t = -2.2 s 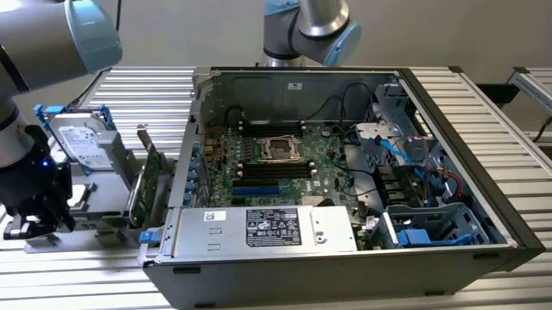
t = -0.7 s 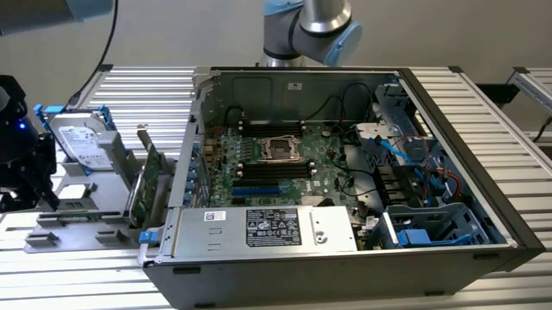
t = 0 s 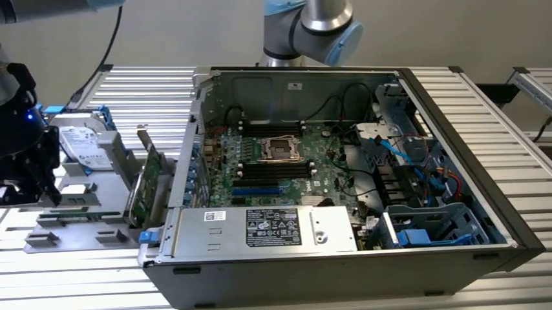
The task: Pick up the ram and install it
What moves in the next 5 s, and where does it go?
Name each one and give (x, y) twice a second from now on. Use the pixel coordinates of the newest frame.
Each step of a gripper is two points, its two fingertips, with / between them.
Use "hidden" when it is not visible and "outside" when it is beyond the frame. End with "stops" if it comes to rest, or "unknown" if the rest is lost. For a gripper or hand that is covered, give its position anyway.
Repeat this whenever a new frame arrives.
green RAM stick: (47, 201) (54, 194) (65, 188) (79, 182) (89, 175) (97, 164) (105, 153) (110, 140) (116, 127) (129, 118) (143, 112)
gripper: (51, 202)/(49, 204) (54, 195)/(53, 197) (70, 189)/(68, 192) (84, 183)/(83, 186) (96, 176)/(94, 178) (105, 167)/(104, 169) (109, 153)/(108, 155) (114, 139)/(113, 141) (122, 127)/(121, 129) (135, 119)/(134, 121) (150, 113)/(149, 115)

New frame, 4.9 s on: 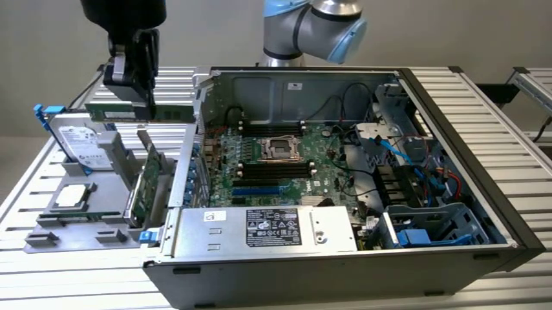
green RAM stick: (140, 113) (158, 111) (175, 109) (193, 107) (210, 105) (227, 103) (242, 102) (257, 101) (268, 102) (274, 104) (278, 106)
gripper: (147, 114)/(146, 116) (164, 111)/(163, 113) (182, 110)/(181, 111) (199, 108)/(199, 110) (216, 106)/(216, 108) (232, 104)/(232, 106) (247, 102)/(247, 104) (261, 102)/(261, 103) (274, 103)/(274, 104) (279, 105)/(279, 106) (281, 106)/(282, 108)

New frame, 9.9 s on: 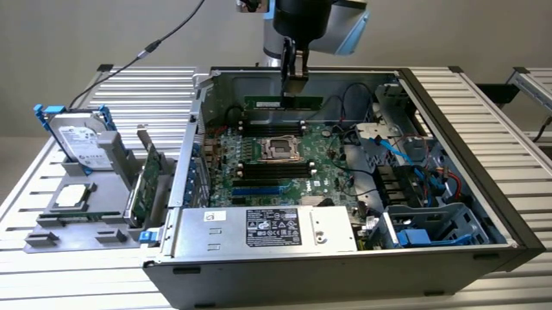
green RAM stick: (284, 103) (283, 105) (282, 109) (280, 114) (279, 126) (278, 139) (277, 148) (277, 151) (277, 154) (277, 158) (277, 160)
gripper: (286, 103)/(286, 105) (286, 105)/(286, 106) (284, 109)/(284, 111) (283, 116)/(283, 117) (280, 141)/(280, 142) (279, 145)/(280, 147) (279, 149)/(279, 150) (279, 152)/(279, 153) (279, 155)/(279, 157) (279, 158)/(279, 160) (280, 161)/(280, 163)

